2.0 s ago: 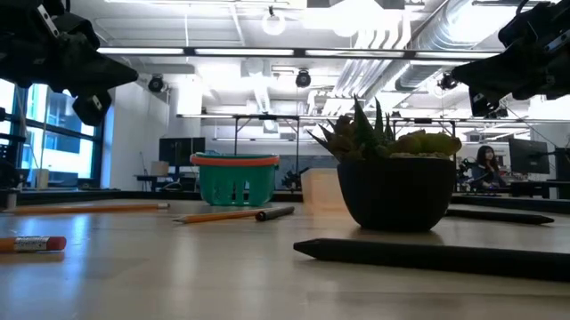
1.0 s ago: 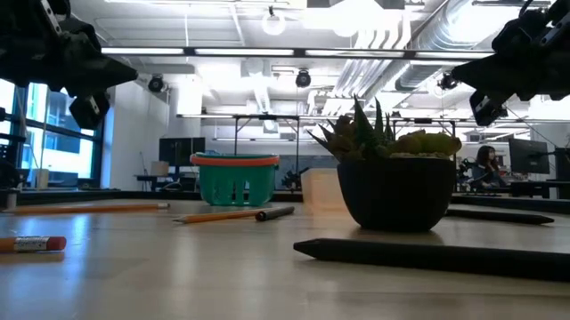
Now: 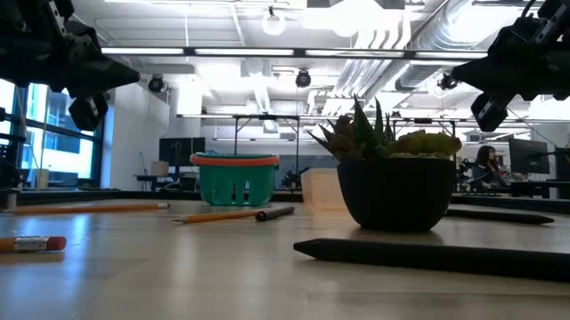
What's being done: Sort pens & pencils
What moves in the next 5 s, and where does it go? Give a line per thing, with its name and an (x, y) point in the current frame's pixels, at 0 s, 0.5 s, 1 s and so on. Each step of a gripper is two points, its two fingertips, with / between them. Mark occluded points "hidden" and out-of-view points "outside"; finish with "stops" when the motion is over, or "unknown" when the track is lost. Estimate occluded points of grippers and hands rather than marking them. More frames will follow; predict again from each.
robot's left gripper: (139, 77)/(139, 77) (141, 68)/(140, 68) (140, 72)/(140, 72) (135, 42)/(135, 42) (135, 31)/(135, 31) (145, 51)/(141, 37) (149, 66)/(146, 54) (155, 65)/(153, 57) (145, 93)/(145, 86) (144, 104)/(145, 98) (141, 115)/(143, 111)
robot's right gripper: (451, 85)/(451, 85) (451, 85)/(451, 85) (452, 80)/(452, 80) (450, 43)/(450, 44) (450, 7)/(441, 23) (432, 11)/(425, 26) (431, 35)/(429, 51) (417, 31)/(416, 45) (424, 56)/(426, 69) (429, 73)/(432, 86) (456, 100)/(461, 110)

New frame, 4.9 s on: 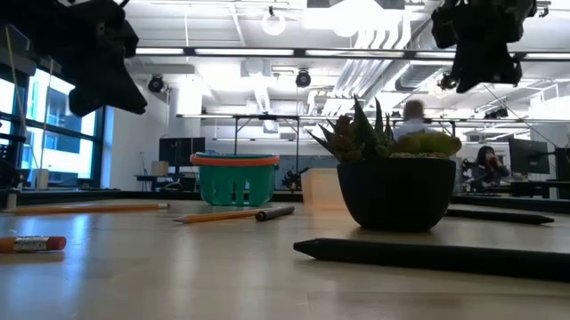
robot's right gripper: (453, 93)/(458, 104) (462, 130)/(468, 137) (466, 157)/(473, 161) (472, 177)/(481, 178) (476, 182)/(488, 182) (481, 189)/(494, 189) (485, 205)/(497, 205) (481, 209)/(492, 209) (465, 207)/(476, 208) stops

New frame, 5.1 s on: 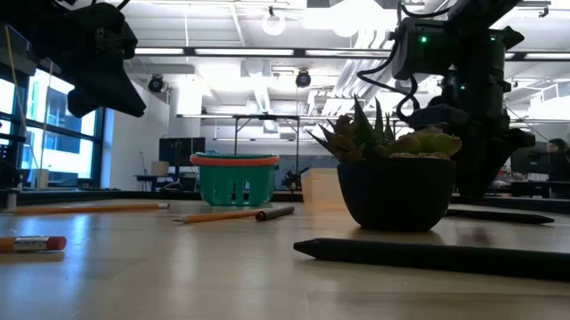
black pen: (490, 216) (490, 216) (490, 216) (490, 216) (490, 216) (490, 216) (490, 216) (490, 216) (495, 201) (495, 184) (479, 152)
robot's right gripper: (464, 208)/(473, 209) (465, 215)/(475, 215) (471, 221)/(481, 222) (468, 221)/(478, 222) (469, 221)/(479, 221) (470, 221)/(480, 222) (472, 228)/(483, 228) (484, 228)/(485, 228) (485, 212)/(486, 212) (482, 195)/(482, 195) (469, 165)/(469, 165)

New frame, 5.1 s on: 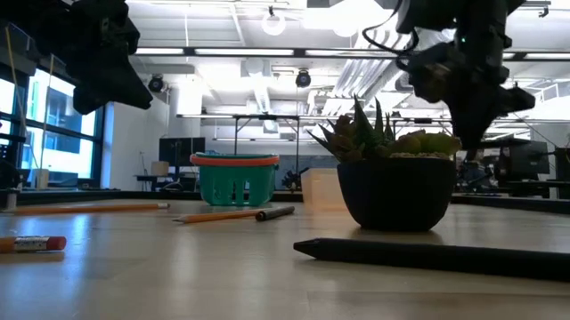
black pen: (476, 146) (442, 128) (409, 110) (387, 101) (380, 106) (375, 115) hidden hidden hidden hidden hidden
robot's right gripper: (463, 158)/(463, 158) (425, 128)/(425, 128) (396, 107)/(396, 107) (383, 111)/(383, 111) (376, 110)/(376, 110) (370, 125)/(370, 125) (371, 147)/(371, 147) (365, 160)/(365, 160) (364, 163)/(367, 165) stops

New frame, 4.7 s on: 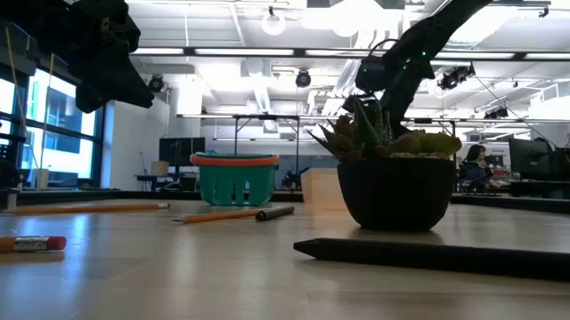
robot's right gripper: (363, 162)/(368, 165) (363, 162)/(368, 165) (363, 162)/(367, 165) (363, 162)/(368, 165) (363, 162)/(367, 165) (354, 147)/(359, 150) (394, 114)/(400, 117) (448, 74)/(455, 78) outside outside outside

